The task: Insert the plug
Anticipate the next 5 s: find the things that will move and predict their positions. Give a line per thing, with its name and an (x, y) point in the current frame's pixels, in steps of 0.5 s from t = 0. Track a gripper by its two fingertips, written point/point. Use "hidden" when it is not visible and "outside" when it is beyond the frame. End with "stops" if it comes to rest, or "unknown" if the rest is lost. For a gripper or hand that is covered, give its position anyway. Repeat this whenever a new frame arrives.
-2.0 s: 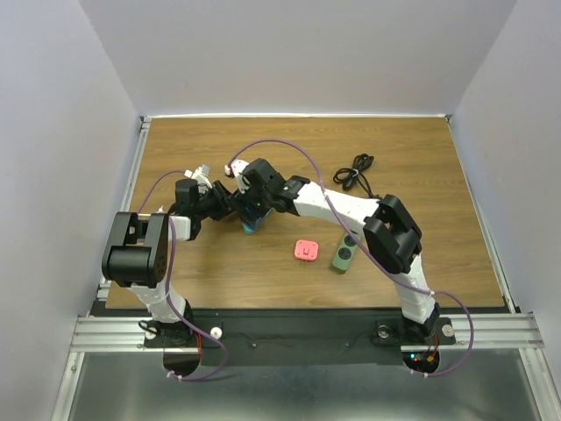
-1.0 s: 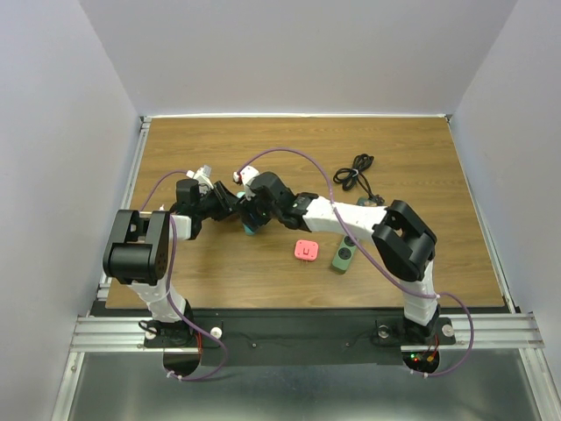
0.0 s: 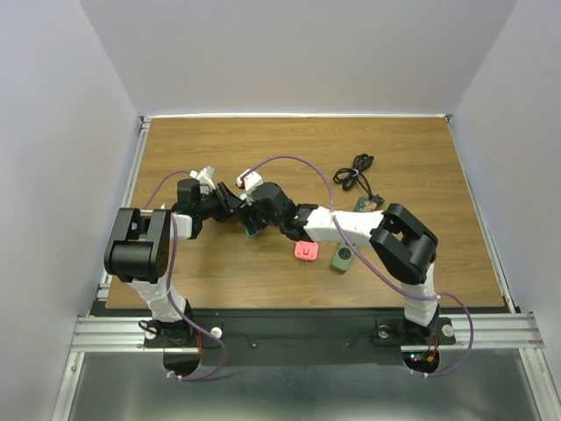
robot's right gripper: (244, 228)/(258, 215) (250, 235)/(264, 224) (249, 236)/(263, 224) (246, 235)/(261, 225) (245, 237)/(261, 227) (244, 237)/(260, 228) (242, 237)/(258, 228) (240, 237)/(257, 228) (241, 235)/(258, 227) (252, 246)/(271, 236) (258, 250)/(280, 237)

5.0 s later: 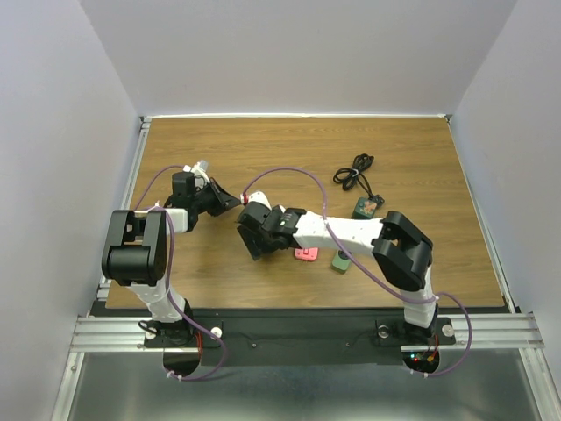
pink plug adapter: (306, 250) (306, 250) (306, 250) (306, 250) hidden hidden hidden (309, 246) (315, 244) (319, 245) (321, 246)
robot's left gripper: (239, 201)/(239, 201) (221, 179)/(221, 179) (252, 201)/(276, 199) (290, 242)/(316, 246) (296, 249)/(322, 256) (297, 243)/(323, 250) (290, 250)/(314, 256) (291, 251)/(310, 260) (304, 238)/(321, 254) stops
robot's right gripper: (258, 249)/(280, 236) (269, 214)/(297, 203) (341, 176)/(368, 180) (353, 175)/(380, 181) (351, 176)/(377, 182) (348, 177)/(374, 183) (345, 179)/(371, 185) (330, 197)/(351, 199) (318, 222)/(331, 226) (310, 239)/(322, 243) (308, 246)/(315, 248)

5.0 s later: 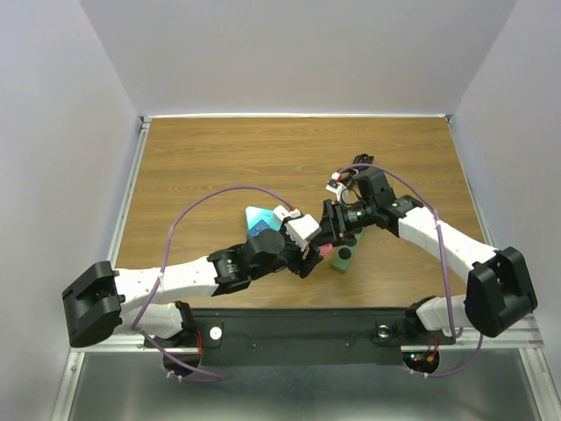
pink plug adapter: (321, 246) (320, 245) (323, 223) (329, 206) (359, 220) (376, 224) (381, 217) (373, 200) (382, 193) (375, 217) (366, 236)
robot's left gripper: (307, 238)/(322, 256) (309, 238)/(324, 255) (290, 230)/(313, 248) (276, 226)/(296, 239) (310, 231)/(328, 243) (329, 246)/(345, 259) (332, 249)/(347, 262) (352, 254)/(365, 267) (325, 227)/(343, 237) (287, 190)/(308, 198) (278, 188)/(298, 196)
robot's right gripper: (308, 246)/(315, 248) (309, 251)/(310, 251) (312, 224)/(315, 225) (319, 211)/(322, 211) (350, 225)/(354, 226) (376, 231)/(381, 232) (379, 220)/(384, 221) (365, 199)/(369, 200) (378, 191)/(383, 192) (367, 227)/(372, 227) (358, 239)/(362, 239)

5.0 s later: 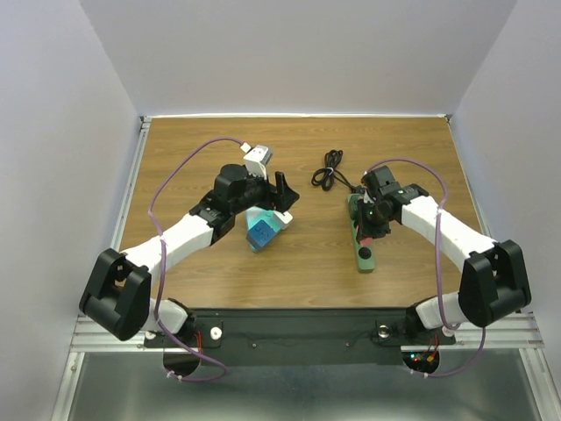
robot's right gripper: (358, 239)/(362, 239) (360, 237)/(365, 237) (363, 236)/(367, 236) (362, 235)/(367, 235) (362, 229)/(367, 229) (360, 228)/(365, 228) (360, 232)/(365, 232) (362, 235)/(367, 235) (363, 236)/(367, 236) (361, 235)/(366, 235) (358, 236)/(363, 236)

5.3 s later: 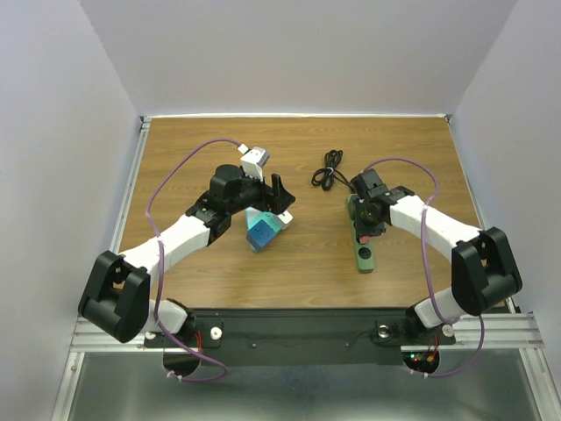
pink plug adapter: (365, 234) (364, 234) (362, 229) (359, 230) (378, 218) (401, 202) (401, 198) (396, 197) (389, 199) (369, 200) (358, 201)
green power strip with cord: (362, 232) (362, 232) (362, 232) (359, 234) (358, 236) (358, 236) (358, 236) (358, 236) (341, 231) (319, 222) (314, 220)
robot's left gripper: (274, 190)/(294, 198) (274, 190)/(294, 198) (273, 189)/(293, 197) (273, 188)/(293, 197) (309, 206)/(330, 215) (352, 193)/(377, 200) (342, 201)/(369, 208) (345, 206)/(371, 213) (343, 208)/(362, 213) (300, 199)/(322, 201) (292, 189)/(319, 193)
robot's right gripper: (357, 237)/(362, 237) (356, 239)/(361, 239) (354, 236)/(359, 236) (352, 235)/(357, 235) (357, 222)/(362, 222) (398, 201)/(403, 203) (396, 199)/(401, 200) (391, 198)/(396, 199) (385, 200)/(390, 201) (358, 207)/(361, 208) (349, 200)/(352, 200)

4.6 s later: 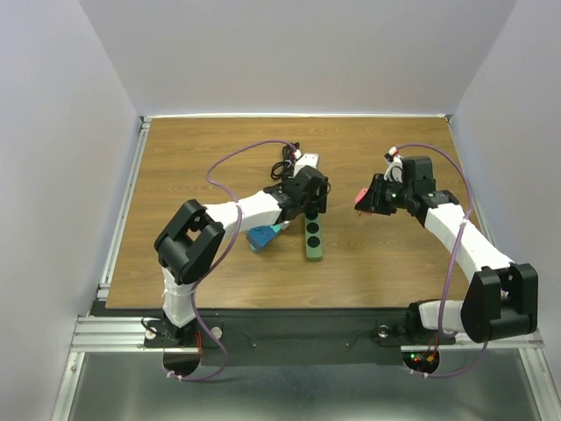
pink plug adapter: (363, 200) (356, 202) (354, 205) (356, 208) (352, 215) (340, 220) (330, 225) (327, 228) (323, 230) stops
robot's left gripper: (297, 200)/(321, 203) (295, 192)/(321, 197) (306, 233)/(328, 241) (310, 236)/(333, 242) (311, 233)/(334, 239) (295, 193)/(320, 195) (300, 191)/(322, 192) (307, 191)/(319, 191) stops
robot's right gripper: (355, 207)/(358, 207) (347, 202)/(350, 202) (345, 211)/(349, 212) (347, 215)/(351, 216) (344, 222)/(348, 223) (331, 226)/(335, 225) (324, 231)/(329, 230) (324, 233)/(328, 232) stops

